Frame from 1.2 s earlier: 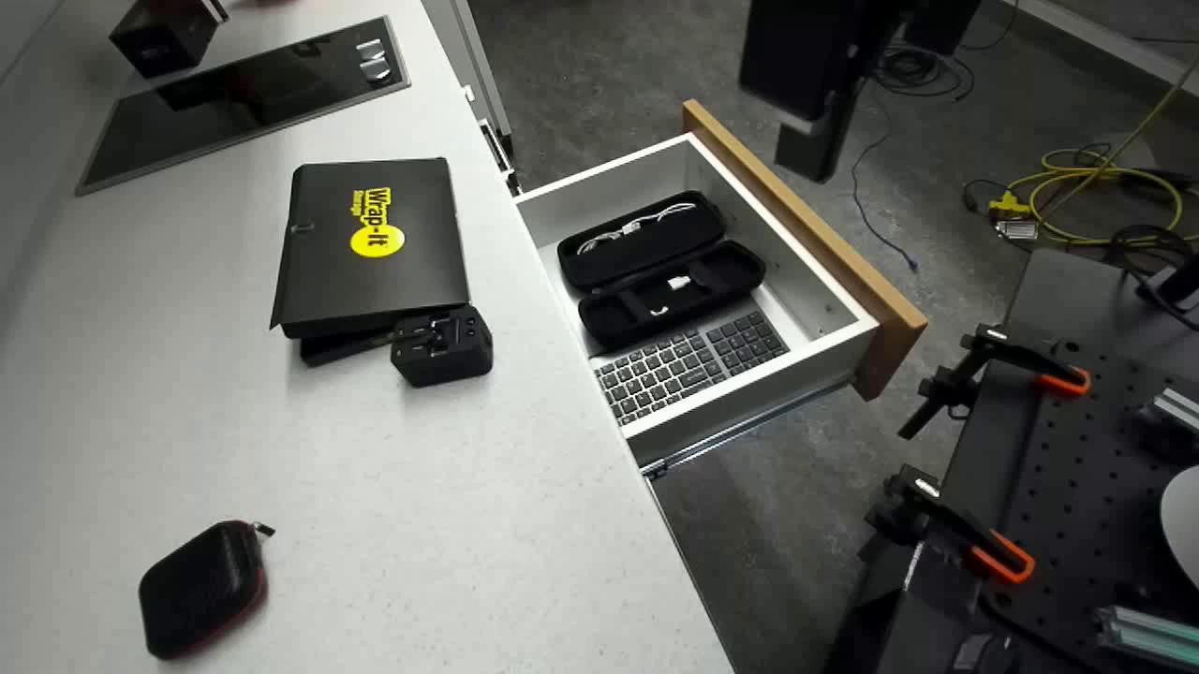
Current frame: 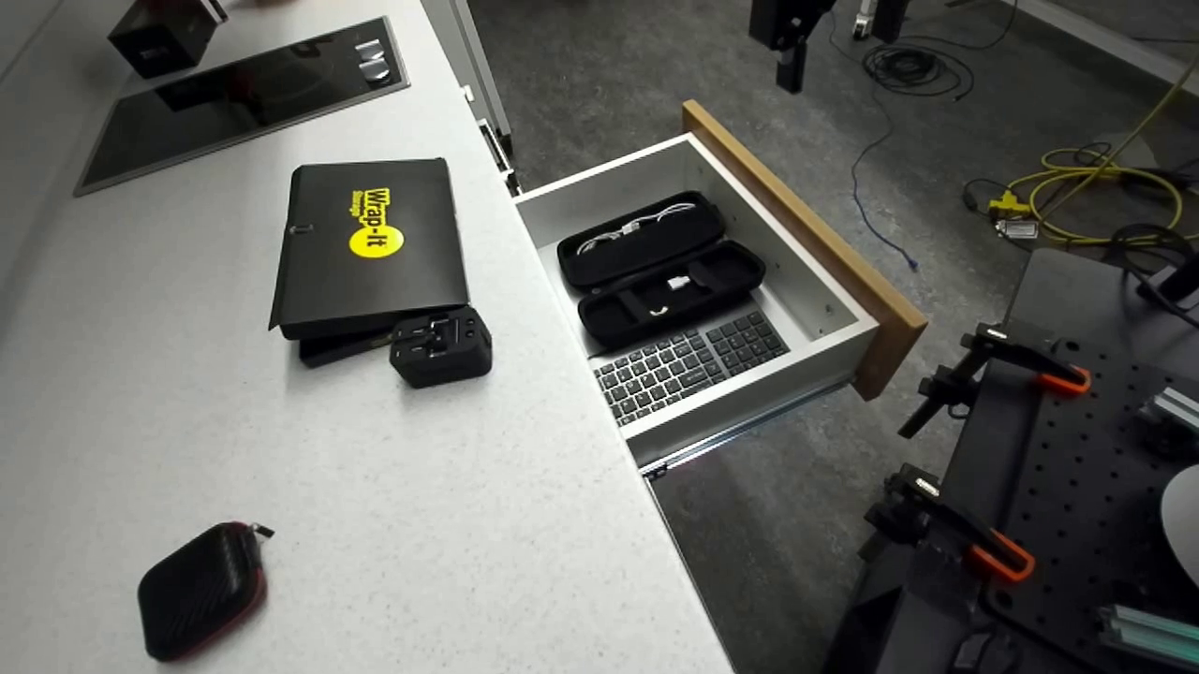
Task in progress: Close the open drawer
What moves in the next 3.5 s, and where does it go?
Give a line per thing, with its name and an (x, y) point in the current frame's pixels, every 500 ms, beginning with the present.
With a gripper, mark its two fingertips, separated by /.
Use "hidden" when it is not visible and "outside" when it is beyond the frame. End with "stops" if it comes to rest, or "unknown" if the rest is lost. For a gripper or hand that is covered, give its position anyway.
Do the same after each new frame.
white drawer with wooden front: (708, 290) (708, 290) (708, 290) (708, 290) (695, 295) (617, 325) (529, 359) (459, 386)
robot gripper: (789, 90)/(884, 39) (782, 94)/(876, 44) (794, 110)/(886, 66) (820, 152)/(902, 117) (761, 180)/(844, 176) (689, 217)/(769, 217) (615, 256)/(693, 256) (556, 286)/(631, 286)

